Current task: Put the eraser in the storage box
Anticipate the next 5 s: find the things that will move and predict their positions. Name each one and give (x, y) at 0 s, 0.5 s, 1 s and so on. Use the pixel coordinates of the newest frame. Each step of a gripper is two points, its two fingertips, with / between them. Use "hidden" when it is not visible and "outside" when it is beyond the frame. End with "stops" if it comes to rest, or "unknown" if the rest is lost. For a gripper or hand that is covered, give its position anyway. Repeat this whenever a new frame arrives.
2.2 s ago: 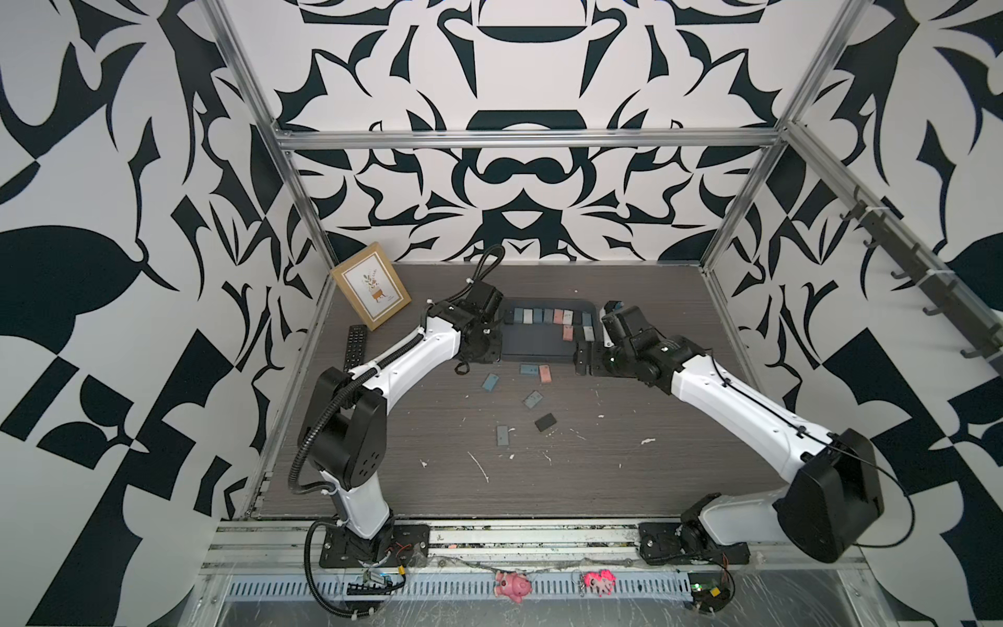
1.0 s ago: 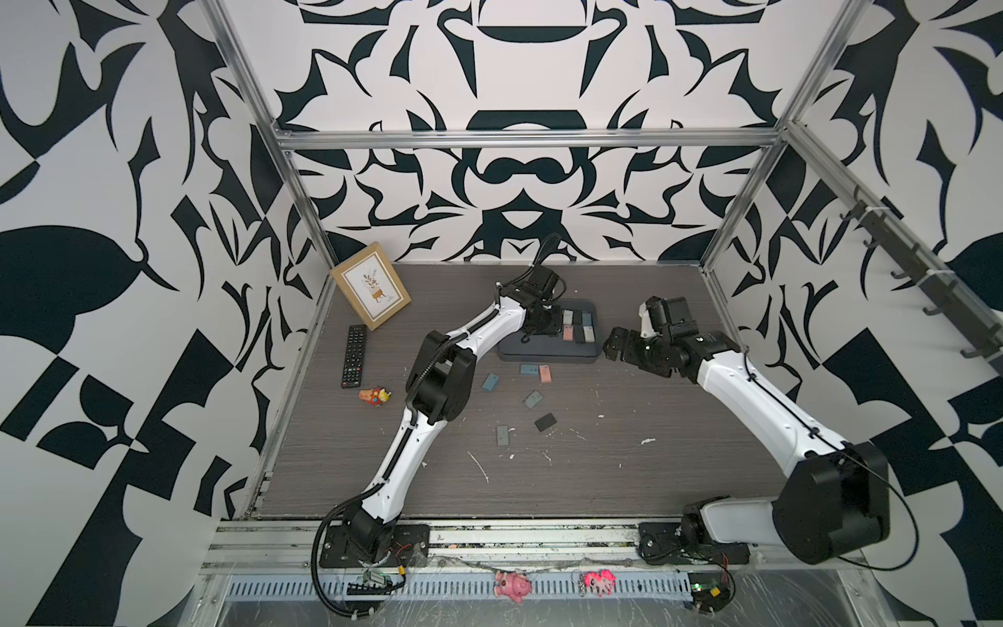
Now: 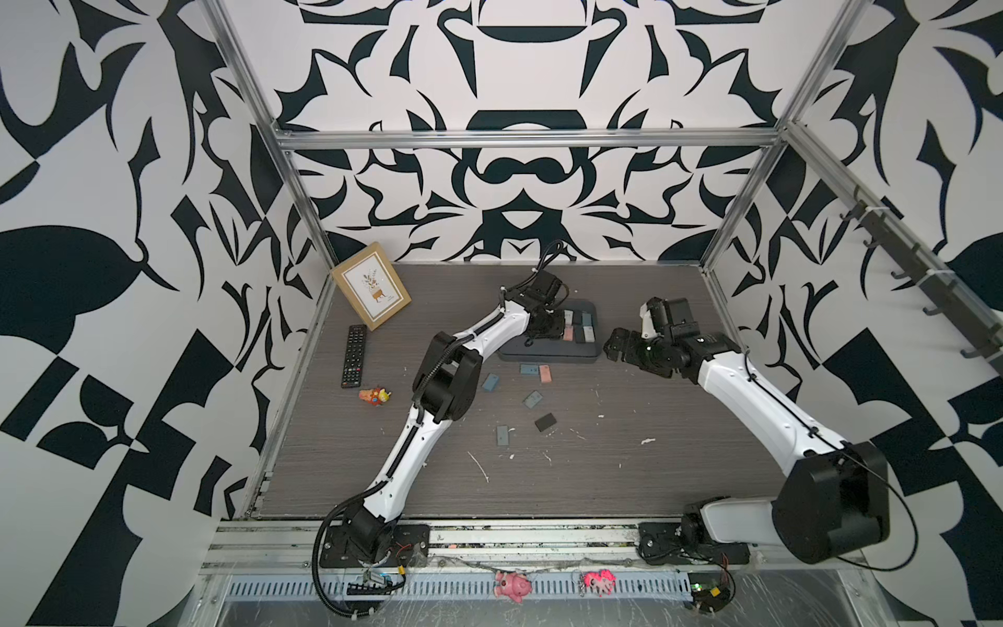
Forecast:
robot's left gripper: (552, 332)/(562, 332) (552, 333)/(566, 332) (545, 314)/(578, 312) (504, 335)/(543, 333) (459, 388)/(495, 378) (459, 390)/(493, 379) (458, 392)/(492, 381) (460, 394)/(493, 382) (464, 395)/(496, 381) (476, 372)/(505, 356) (483, 368)/(510, 350)
robot's right gripper: (606, 347)/(642, 360) (605, 347)/(641, 360) (603, 351)/(641, 363) (558, 389)/(595, 389) (519, 405)/(552, 405) (517, 405)/(544, 410) (521, 398)/(541, 404) (528, 396)/(538, 397) (530, 385)/(539, 384) (540, 324)/(548, 326) (539, 333)/(546, 335)

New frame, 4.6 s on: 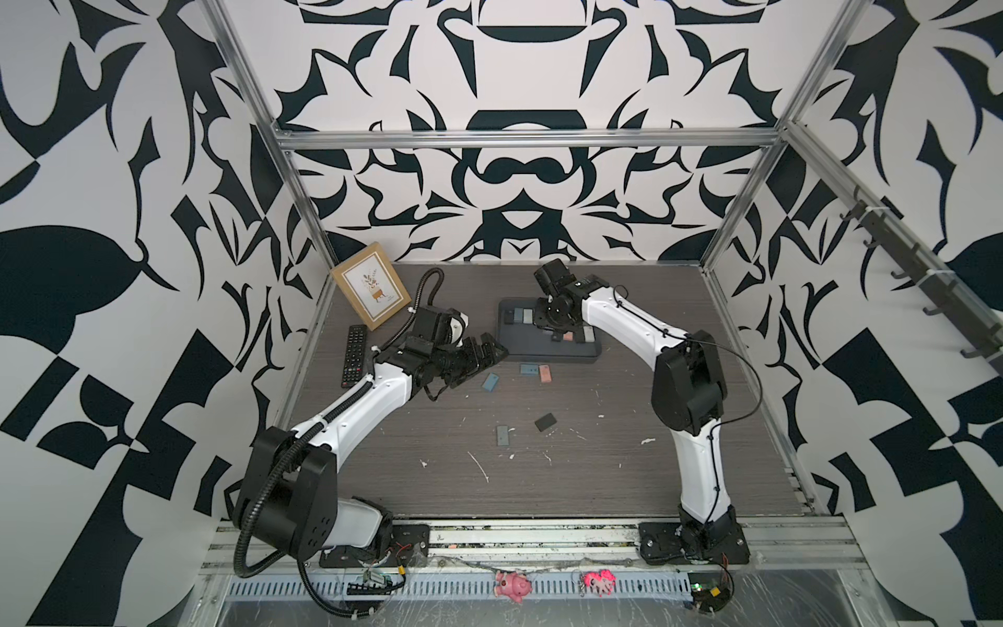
robot's left gripper: (478, 370)/(507, 353) (482, 368)/(510, 350) (482, 366)/(509, 348) (482, 366)/(509, 348) (482, 366)/(509, 348) (479, 369)/(507, 351) (465, 366)/(499, 356) (460, 383)/(496, 377) (467, 389)/(499, 392) (469, 387)/(492, 389) (475, 380)/(498, 383)
robot's right gripper: (542, 323)/(550, 325) (538, 331)/(545, 332) (540, 325)/(548, 327) (541, 326)/(551, 328) (539, 323)/(551, 326) (537, 316)/(551, 319) (534, 300)/(565, 304) (549, 348)/(587, 349) (557, 379)/(595, 381) stops

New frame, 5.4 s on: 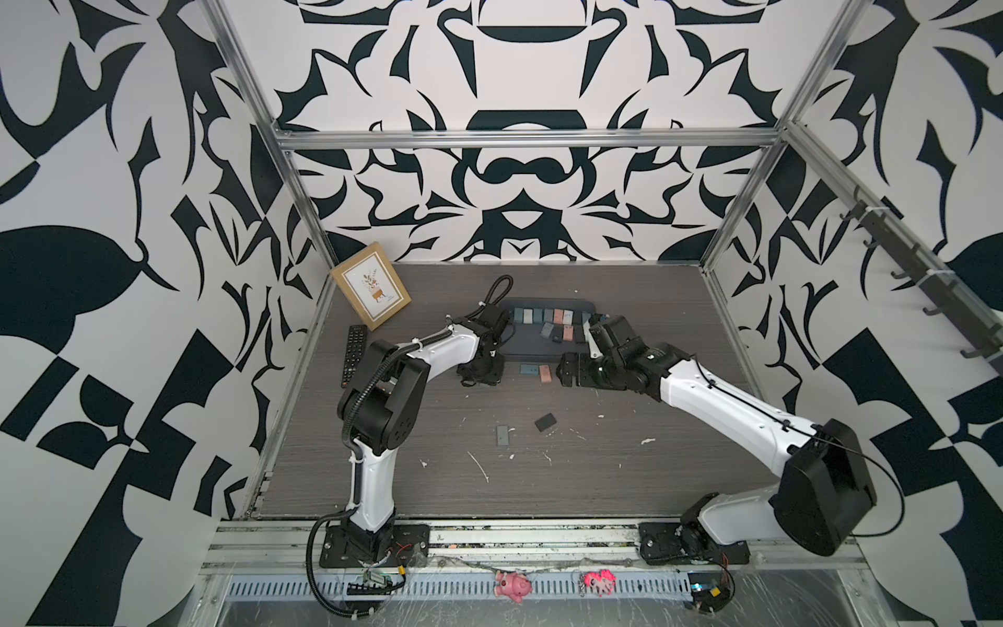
robot's left gripper: (479, 378)/(494, 381) (485, 381)/(494, 382) (494, 376)/(503, 376) (502, 341)/(511, 341) (520, 314)/(528, 312) (530, 320)/(537, 317) (530, 327)/(537, 325) (528, 330)/(535, 329) (525, 333)/(532, 333) (527, 332)/(537, 332) (531, 333)/(543, 332)
robot's right gripper: (557, 372)/(594, 376) (560, 370)/(597, 374) (566, 366)/(604, 371) (570, 342)/(608, 349) (568, 331)/(605, 340) (563, 339)/(598, 348) (560, 346)/(595, 354) stops

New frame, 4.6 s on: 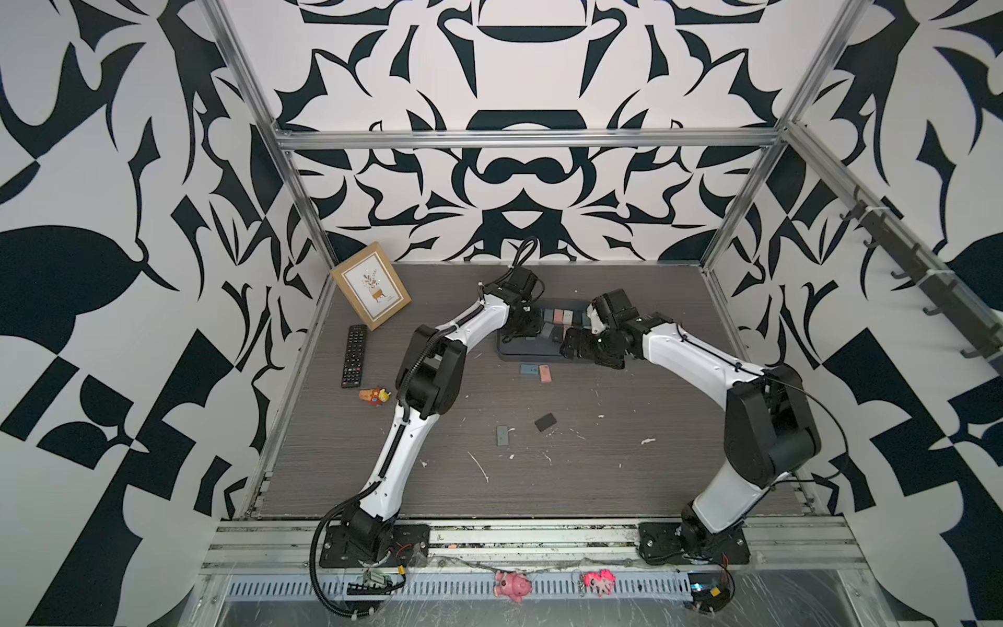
robot's left gripper: (527, 332)/(538, 332) (532, 332)/(544, 332) (534, 332)/(550, 331) (530, 330)/(559, 327) (513, 320)/(549, 312) (473, 364)/(507, 351) (466, 381)/(498, 365) (463, 378)/(494, 361) (458, 380)/(488, 362) (456, 377)/(484, 356) (465, 361)/(490, 339)
robot's right gripper: (561, 351)/(596, 359) (562, 352)/(597, 360) (563, 353)/(598, 361) (564, 360)/(600, 366) (543, 395)/(582, 395) (533, 421)/(573, 428) (534, 422)/(568, 435) (526, 414)/(553, 424) (530, 413)/(540, 416) (521, 391)/(529, 391) (532, 332)/(539, 333)

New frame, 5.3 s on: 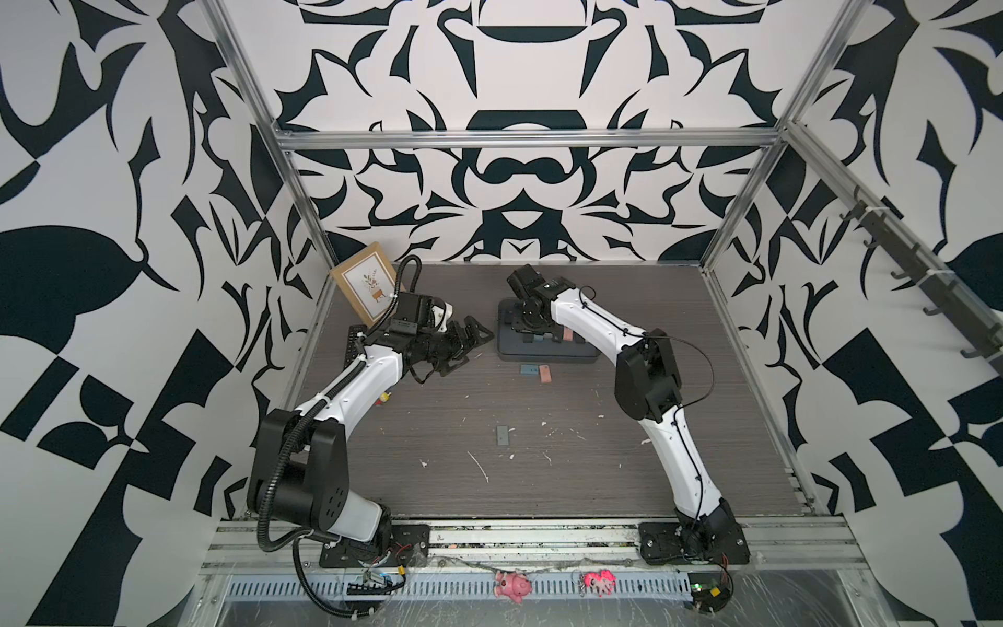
robot's left gripper: (468, 358)/(492, 336) (467, 362)/(491, 339) (466, 361)/(490, 339) (465, 365)/(490, 343) (465, 386)/(493, 366) (486, 430)/(519, 424) (490, 435)/(513, 435) (496, 433)/(507, 436) (497, 425)/(507, 427) (504, 353)/(514, 353) (505, 325)/(513, 325)
robot's right gripper: (522, 327)/(530, 328) (519, 331)/(526, 331) (522, 324)/(532, 324) (519, 322)/(532, 322) (517, 309)/(539, 309) (548, 325)/(587, 325) (573, 357)/(613, 359) (572, 355)/(612, 358) (581, 352)/(619, 360) (572, 356)/(610, 362) (550, 360)/(587, 364)

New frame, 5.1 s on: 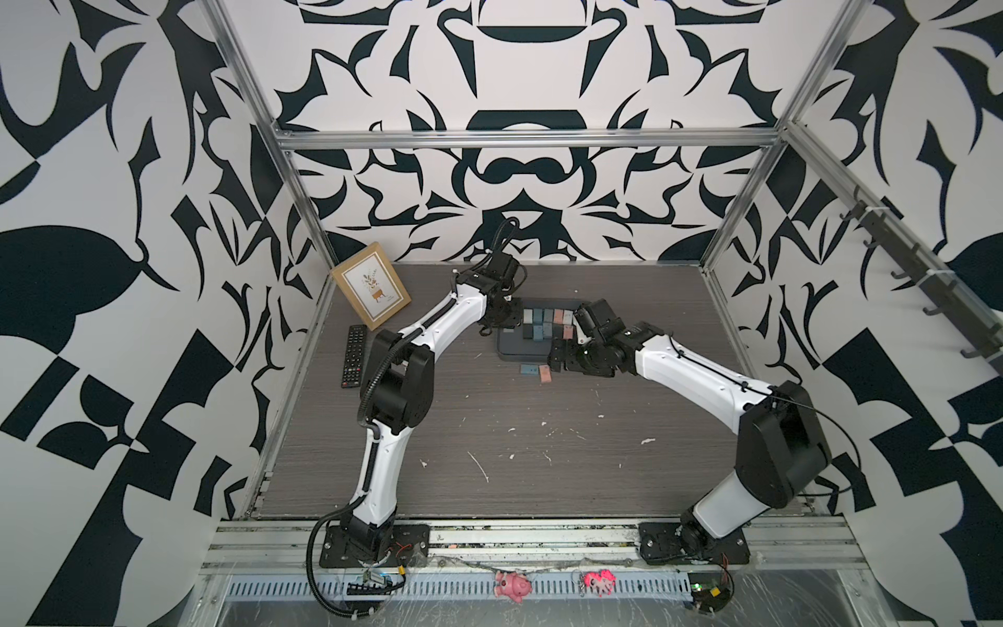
robot's left gripper: (507, 322)/(515, 322) (513, 324)/(521, 324) (512, 326)/(520, 326) (512, 326)/(521, 326) (511, 330)/(521, 329) (510, 330)/(522, 330) (514, 324)/(531, 322) (504, 303)/(537, 296) (467, 344)/(497, 328) (472, 371)/(499, 351) (474, 368)/(500, 347)
robot's right gripper: (549, 361)/(586, 365) (543, 364)/(579, 369) (541, 363)/(576, 369) (540, 362)/(576, 367) (539, 359)/(575, 365) (540, 359)/(575, 365) (542, 360)/(578, 365) (550, 342)/(584, 344) (544, 361)/(573, 357) (530, 390)/(557, 383) (530, 383)/(553, 378)

